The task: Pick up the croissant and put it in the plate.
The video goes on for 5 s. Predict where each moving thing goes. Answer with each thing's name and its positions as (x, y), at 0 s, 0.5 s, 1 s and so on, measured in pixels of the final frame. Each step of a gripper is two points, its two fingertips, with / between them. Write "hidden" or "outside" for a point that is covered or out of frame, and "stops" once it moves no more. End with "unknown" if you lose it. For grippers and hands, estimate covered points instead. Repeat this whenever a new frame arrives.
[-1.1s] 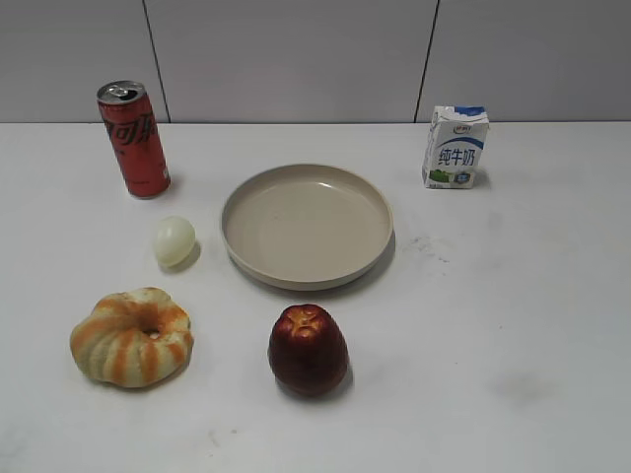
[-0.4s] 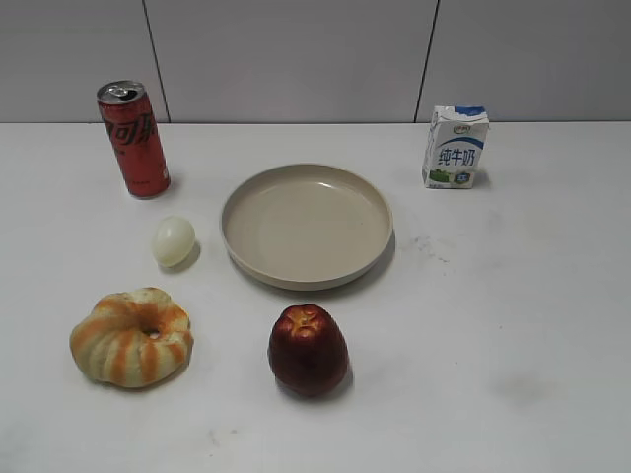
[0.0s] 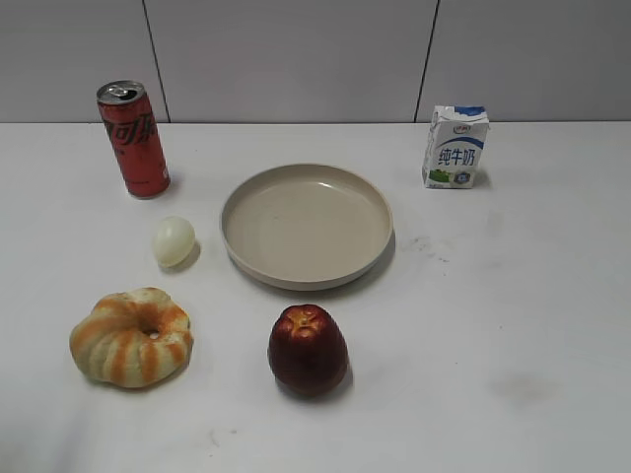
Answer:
orange-striped ring croissant: (131, 337) (131, 337) (133, 337) (153, 240) (173, 143) (272, 186) (294, 221) stops
robot's left gripper: outside (64, 289)/(120, 299) (96, 321)/(141, 325) (121, 318)/(130, 319) (180, 131)/(189, 130) (297, 185)/(305, 185) (283, 206)/(328, 211) (222, 103)/(273, 116) outside/(4, 107) outside outside

